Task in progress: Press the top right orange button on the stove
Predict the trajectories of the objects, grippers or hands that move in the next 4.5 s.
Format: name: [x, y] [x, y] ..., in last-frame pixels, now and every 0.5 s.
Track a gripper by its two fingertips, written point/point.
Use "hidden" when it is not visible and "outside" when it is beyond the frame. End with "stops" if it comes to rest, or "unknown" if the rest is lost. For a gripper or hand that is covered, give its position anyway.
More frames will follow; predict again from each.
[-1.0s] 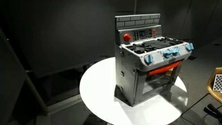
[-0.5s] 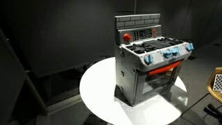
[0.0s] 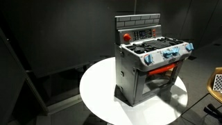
black robot gripper: outside [213, 36]/[221, 33] [187, 34]/[200, 31] [172, 31]/[185, 30] [164, 31]/[176, 31] [160, 32]/[172, 31] [160, 32]/[172, 31] [160, 32]/[173, 31] [172, 29]/[184, 27] [196, 23]/[209, 21]

